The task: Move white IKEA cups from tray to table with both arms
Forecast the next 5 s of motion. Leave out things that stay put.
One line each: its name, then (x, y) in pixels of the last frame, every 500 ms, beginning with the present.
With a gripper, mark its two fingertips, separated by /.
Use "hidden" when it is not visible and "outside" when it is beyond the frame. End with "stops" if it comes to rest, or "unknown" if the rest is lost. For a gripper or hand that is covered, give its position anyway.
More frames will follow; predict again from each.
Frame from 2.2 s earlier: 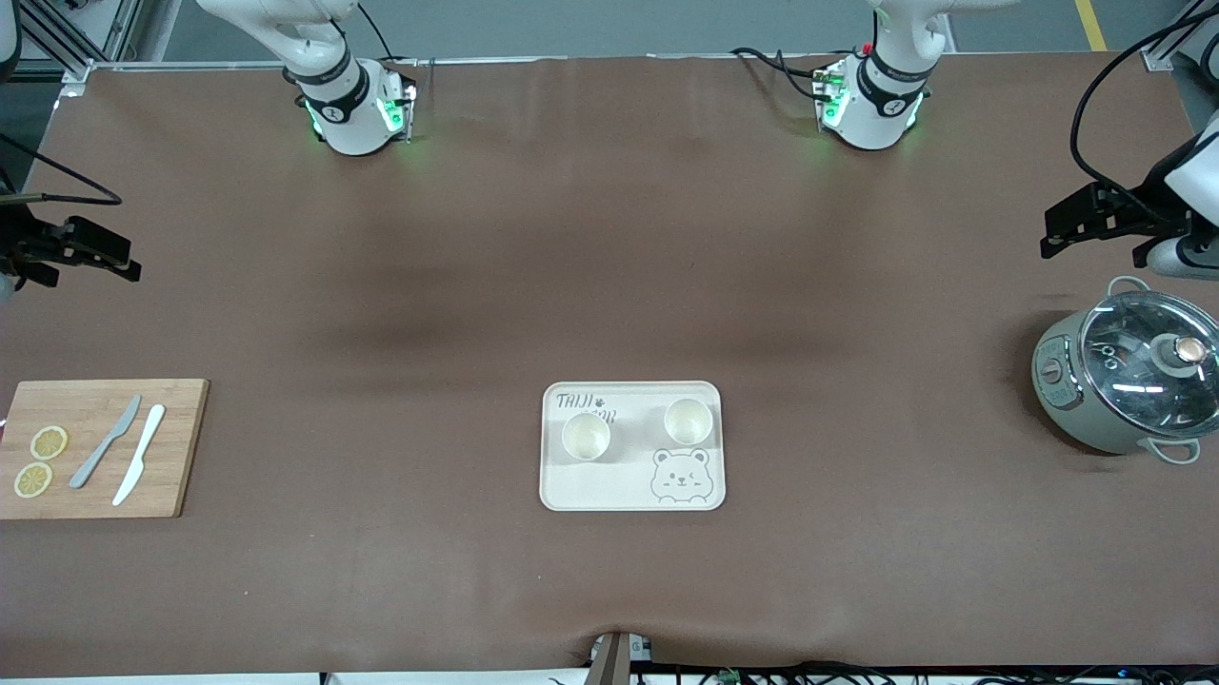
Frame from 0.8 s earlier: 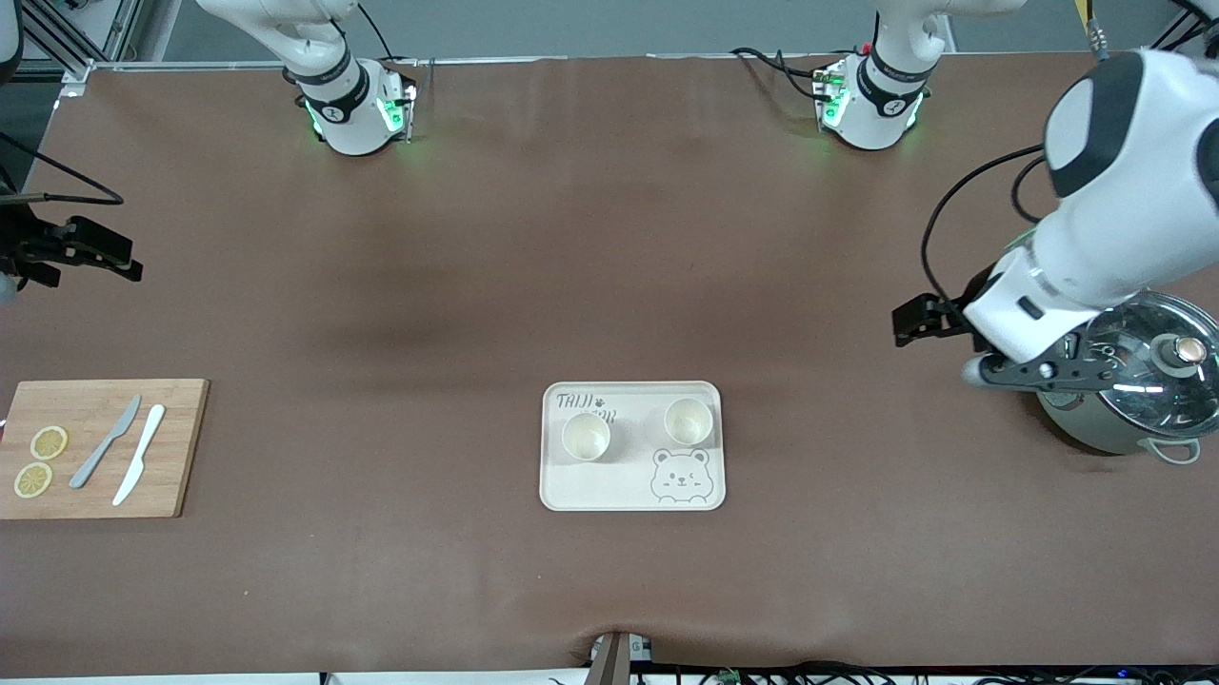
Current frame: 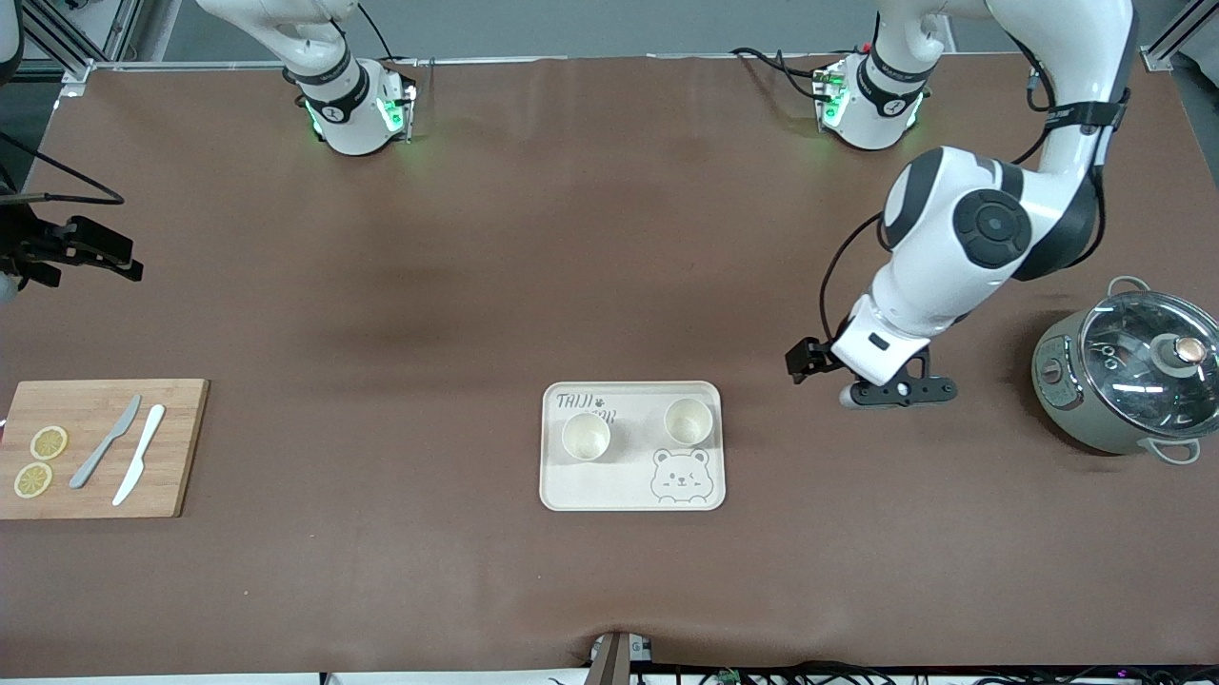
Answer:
white cup: (688, 421) (688, 421) (688, 421) (688, 421) (688, 421) (688, 421) (688, 421) (688, 421) (699, 425) (787, 436) (906, 425)
robot's left gripper: (799, 379)/(858, 376) (744, 393)/(802, 386) (712, 409)/(767, 404) (698, 419)/(751, 414) (687, 420)/(739, 416) (682, 421)/(733, 417) (686, 424)/(720, 418) (700, 423)/(703, 423) (713, 429)/(715, 429) (804, 438)/(806, 437) (937, 433)/(940, 433)
robot's right gripper: (62, 279)/(138, 274) (62, 279)/(138, 273) (63, 279)/(138, 273) (63, 279)/(139, 273) (63, 279)/(139, 273) (64, 279)/(139, 273) (143, 289)/(216, 288) (343, 335)/(410, 347) (463, 371)/(523, 387) (512, 398)/(566, 414) (531, 408)/(584, 420)

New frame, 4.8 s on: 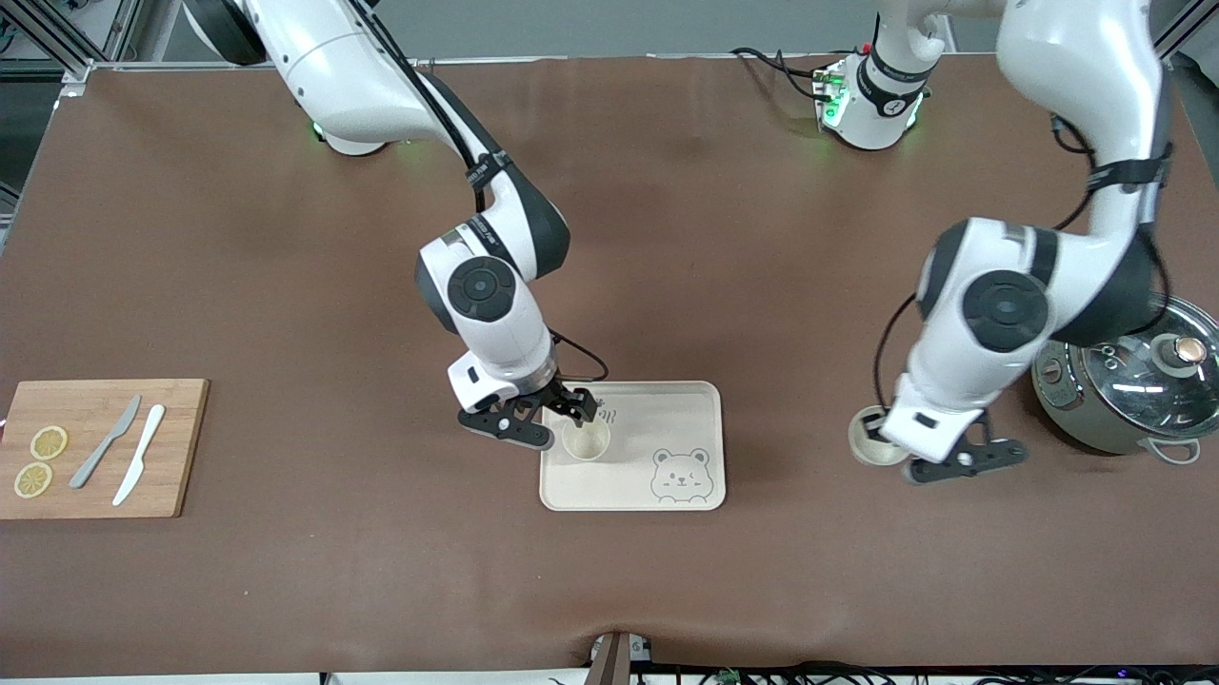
white cup: (876, 436) (959, 406) (940, 379) (921, 351) (912, 338) (907, 335) (910, 339) stops
white cup: (587, 436) (587, 436) (587, 436) (587, 436) (587, 436) (587, 436) (589, 432) (591, 428) (579, 419) (524, 405) (411, 387)
robot's left gripper: (896, 440)/(899, 439) (980, 410)/(982, 409) (973, 362)/(975, 362) (935, 356)/(937, 356) (924, 345)/(926, 345) (917, 342)/(919, 342) (926, 343)/(928, 343) (923, 353)/(925, 354) (915, 356)/(937, 357) (909, 354)/(957, 358) (923, 333)/(973, 337)
robot's right gripper: (525, 407)/(578, 420) (527, 414)/(580, 425) (532, 416)/(584, 426) (541, 417)/(592, 426) (542, 421)/(592, 430) (557, 427)/(585, 432) (570, 431)/(572, 431) (570, 431)/(572, 431) (573, 429)/(575, 429) (523, 409)/(525, 409) (392, 390)/(394, 390)

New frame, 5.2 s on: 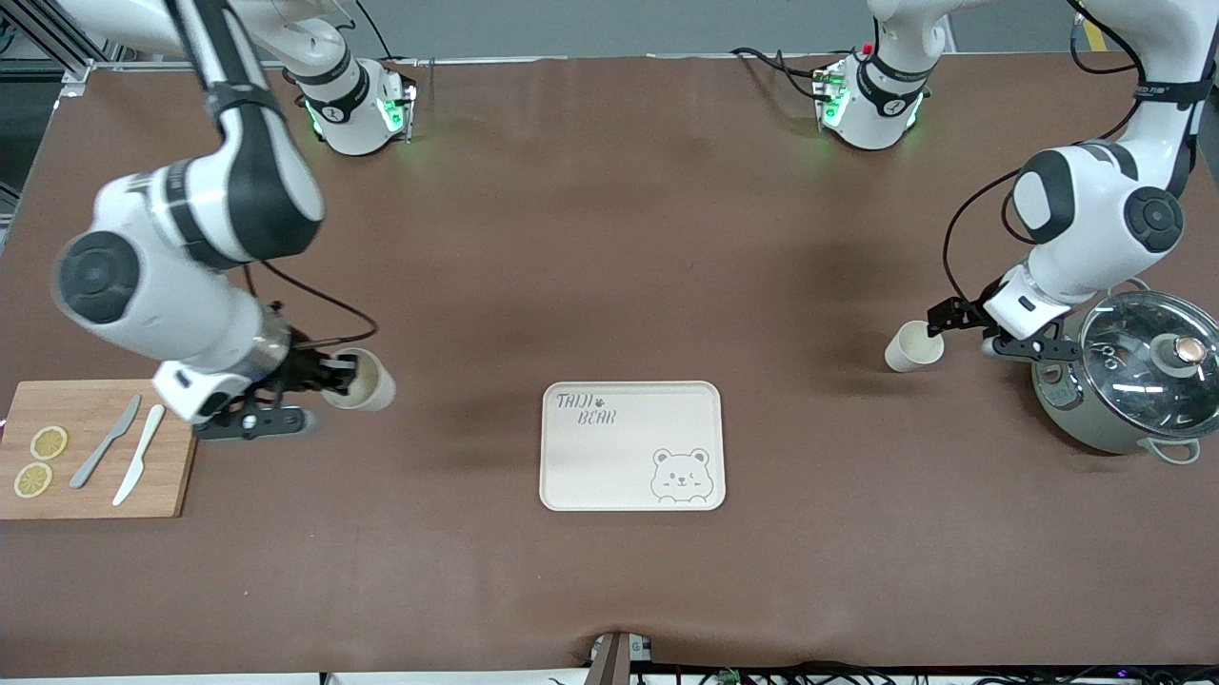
white cup: (360, 381) (279, 386) (274, 398) (301, 416) (311, 425) stops
robot's left gripper: (931, 333)/(983, 338) (971, 339)/(1028, 343) (1000, 338)/(1065, 341) (1058, 306)/(1133, 310) (1026, 268)/(1104, 272) (1032, 256)/(1112, 261) (1038, 251)/(1122, 258) (1054, 251)/(1143, 262) stops
robot's right gripper: (343, 388)/(345, 388) (252, 393)/(254, 393) (259, 414)/(261, 413) (287, 429)/(289, 428) (296, 439)/(297, 438) (297, 442)/(299, 441) (298, 444)/(302, 441) (274, 456)/(314, 436) (236, 459)/(289, 431) (180, 409)/(242, 387) (73, 300)/(155, 286)

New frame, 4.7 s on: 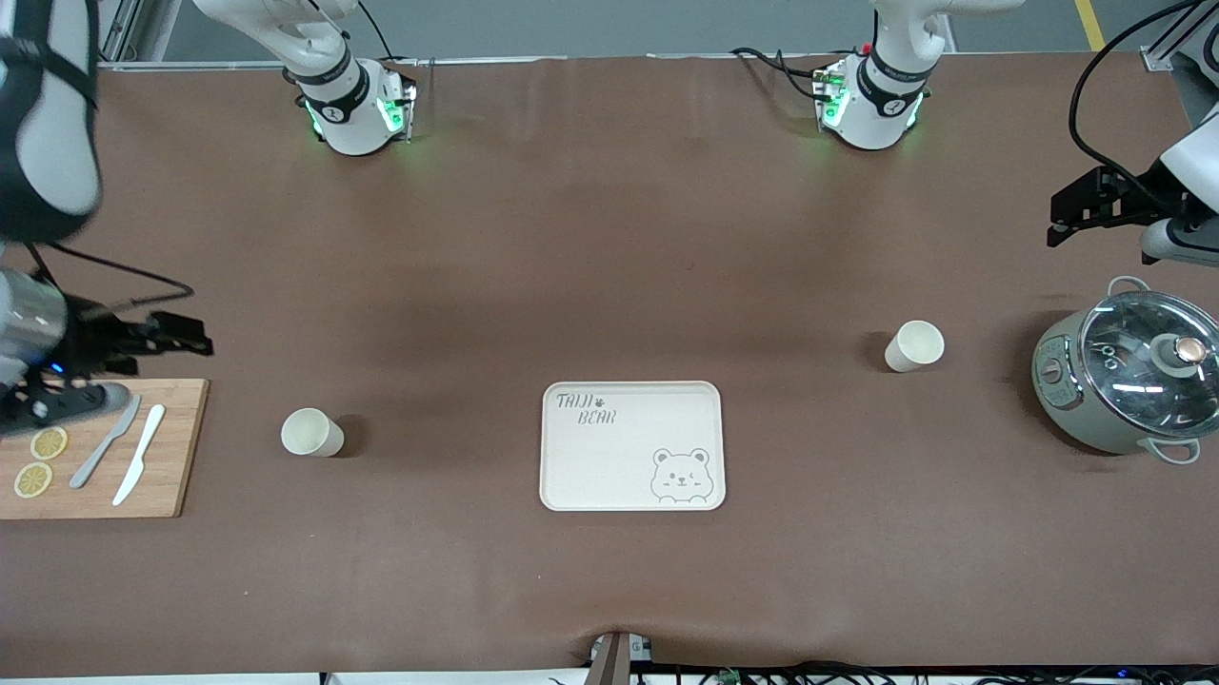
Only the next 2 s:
robot's right gripper: (142, 370)/(211, 351) (34, 283)/(121, 270) (32, 283)/(117, 274) (26, 284)/(112, 275) unknown

